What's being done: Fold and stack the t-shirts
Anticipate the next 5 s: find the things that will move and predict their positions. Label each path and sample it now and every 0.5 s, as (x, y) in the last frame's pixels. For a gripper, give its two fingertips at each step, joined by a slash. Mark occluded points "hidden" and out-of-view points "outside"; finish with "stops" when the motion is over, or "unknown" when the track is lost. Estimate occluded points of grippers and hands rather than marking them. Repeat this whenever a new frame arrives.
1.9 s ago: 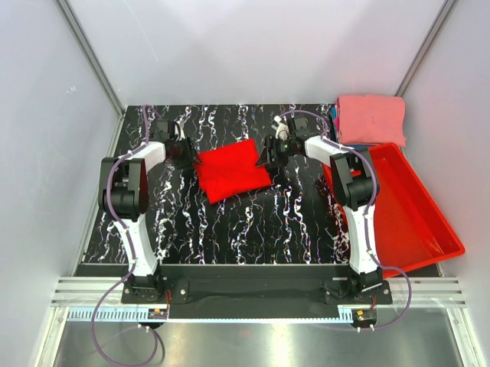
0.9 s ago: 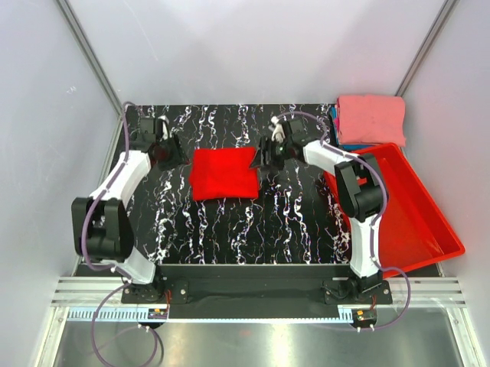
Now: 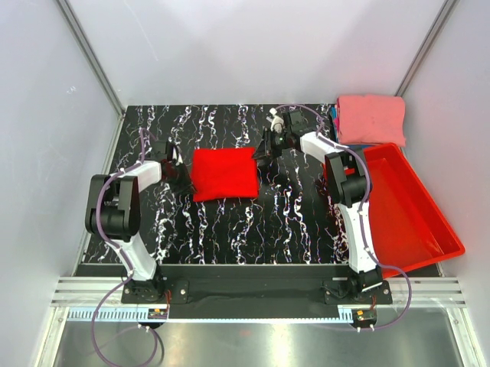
robot's left gripper: (195, 193)/(197, 192) (193, 193)/(198, 190) (191, 163)/(199, 158) (205, 157)/(212, 152) (203, 148)/(211, 143) (202, 168)/(212, 165) (195, 179)/(207, 179) stops
robot's right gripper: (253, 158)/(255, 158) (254, 157)/(255, 157) (255, 155)/(257, 156) (248, 145)/(249, 145) (253, 143)/(255, 143) (251, 145)/(265, 149) (253, 148)/(267, 151) (251, 149)/(265, 152) (247, 151)/(259, 152) (245, 153)/(254, 153) (250, 158)/(250, 158)

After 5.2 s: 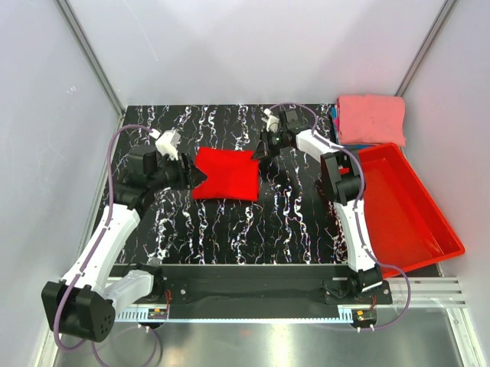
folded red t-shirt: (226, 174) (240, 167) (258, 157) (285, 141) (301, 130) (317, 118) (336, 111) (355, 109) (365, 109) (368, 111) (369, 114)
robot's right gripper: (253, 159)/(253, 159) (262, 147)/(263, 147) (277, 138)/(278, 138) (301, 116)/(302, 115) (315, 110)/(317, 109) (333, 88)/(334, 87) (353, 90)/(355, 89) (372, 90)/(374, 89) (387, 77)/(389, 77) (395, 89)/(397, 89) (398, 82)/(410, 82)

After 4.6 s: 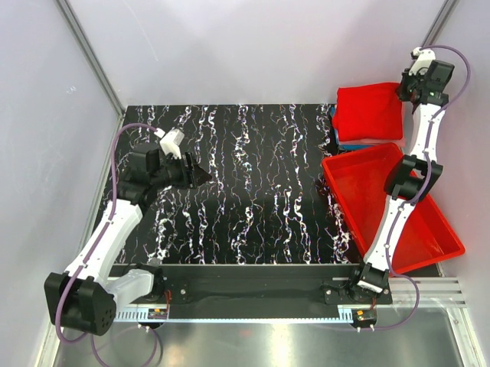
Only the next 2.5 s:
robot's left gripper: (201, 177)/(212, 177) (200, 177)/(212, 177) (196, 171)/(209, 172) (185, 159)/(203, 162) (175, 167)/(196, 174) (175, 167)/(196, 174)
robot's right gripper: (397, 89)/(399, 88) (395, 79)/(420, 80) (381, 72)/(407, 80) (343, 134)/(367, 142) (342, 158)/(366, 167) (340, 164)/(363, 173)

